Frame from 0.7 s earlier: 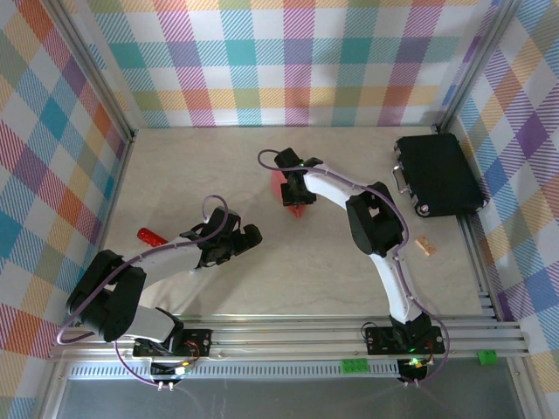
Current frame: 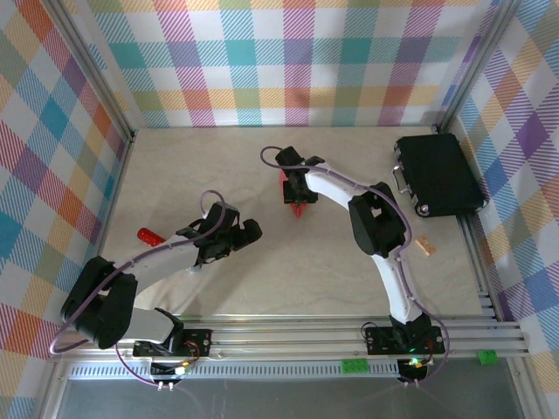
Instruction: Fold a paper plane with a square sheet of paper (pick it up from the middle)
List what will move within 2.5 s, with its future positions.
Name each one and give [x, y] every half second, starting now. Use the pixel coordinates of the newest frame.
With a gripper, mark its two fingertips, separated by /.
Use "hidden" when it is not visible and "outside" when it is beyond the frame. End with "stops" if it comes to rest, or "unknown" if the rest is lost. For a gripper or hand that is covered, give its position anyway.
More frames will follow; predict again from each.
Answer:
robot's left gripper: [229, 244]/[255, 232] [202, 213]/[231, 202] [169, 218]/[200, 208] [163, 218]/[194, 212] [176, 213]/[205, 211] [178, 206]/[206, 205]
robot's right gripper: [292, 198]/[306, 198] [311, 169]/[337, 172] [381, 201]/[413, 210] [384, 212]/[415, 218] [369, 204]/[398, 204] [369, 202]/[397, 202]

